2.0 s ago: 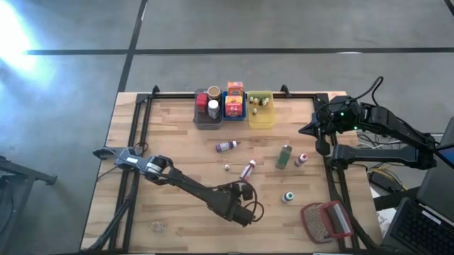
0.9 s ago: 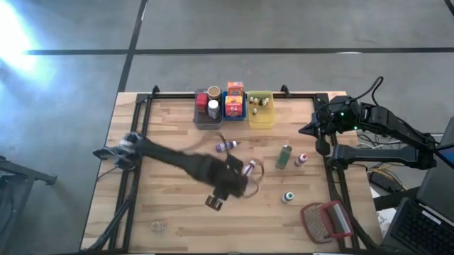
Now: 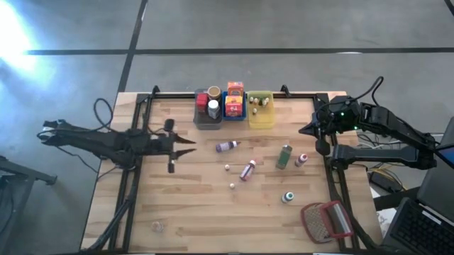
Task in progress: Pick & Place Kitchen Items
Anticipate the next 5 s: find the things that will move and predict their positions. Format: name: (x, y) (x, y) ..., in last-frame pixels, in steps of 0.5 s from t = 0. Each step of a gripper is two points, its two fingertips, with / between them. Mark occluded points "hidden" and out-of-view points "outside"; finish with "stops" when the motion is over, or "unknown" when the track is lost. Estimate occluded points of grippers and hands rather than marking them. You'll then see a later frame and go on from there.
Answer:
robot's left gripper: (196, 143)/(196, 148) (184, 142)/(185, 146) (184, 145)/(185, 150) (185, 149)/(185, 153) stops
robot's right gripper: (299, 132)/(299, 132) (299, 132)/(299, 132) (299, 132)/(299, 132) (299, 132)/(299, 132) (299, 132)/(299, 132) (298, 132)/(298, 132) (279, 128)/(279, 127) (261, 146)/(261, 146) (249, 163)/(249, 163) (240, 183)/(239, 178) (235, 191)/(233, 184)

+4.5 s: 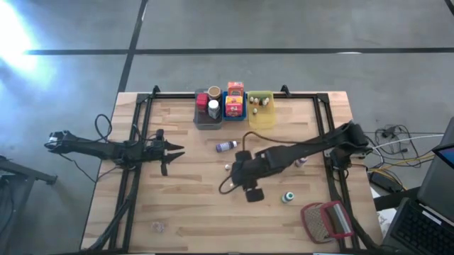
robot's right gripper: (240, 183)/(239, 178) (235, 191)/(233, 184) (233, 190)/(231, 184) (233, 187)/(231, 180) (233, 189)/(232, 184) stops

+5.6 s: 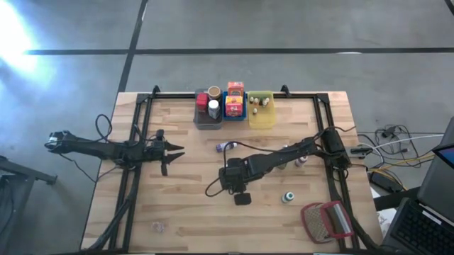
robot's right gripper: (232, 187)/(231, 185) (232, 187)/(232, 185) (240, 167)/(240, 165) (253, 126)/(254, 124) (258, 106)/(259, 104) (259, 100)/(260, 98) (254, 100)/(255, 99) (252, 103)/(253, 101) stops

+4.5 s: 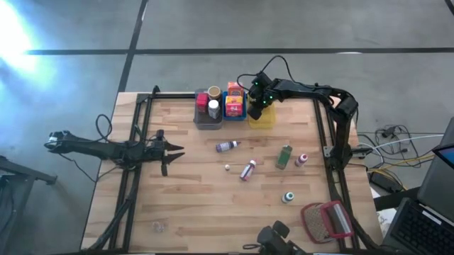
robot's right gripper: (252, 108)/(253, 106) (252, 106)/(253, 104) (253, 106)/(254, 104) (252, 107)/(253, 105) (245, 123)/(245, 120) (233, 164)/(232, 162) (227, 175)/(226, 169) (226, 172)/(225, 165) stops

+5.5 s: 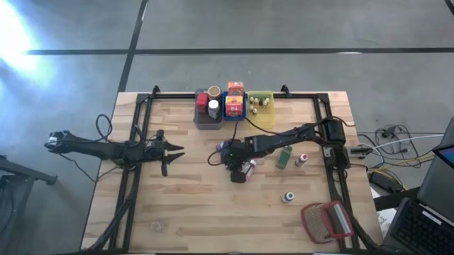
robot's right gripper: (226, 168)/(226, 165) (226, 167)/(226, 165) (233, 160)/(233, 157) (251, 128)/(251, 125) (262, 110)/(264, 107) (264, 103)/(266, 100) (264, 103)/(266, 101) (258, 105)/(260, 103) (257, 107)/(259, 105) (258, 110)/(259, 108) (257, 111)/(259, 109)

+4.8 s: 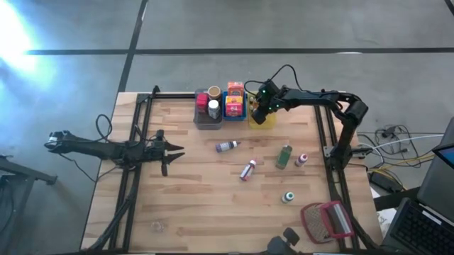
robot's right gripper: (257, 111)/(259, 109) (257, 111)/(260, 108) (257, 109)/(259, 107) (258, 105)/(260, 102) (262, 113)/(264, 109) (276, 133)/(277, 131) (303, 145)/(306, 141) (307, 152)/(311, 147) (309, 157)/(312, 153) (304, 160)/(308, 154) (301, 160)/(305, 154)

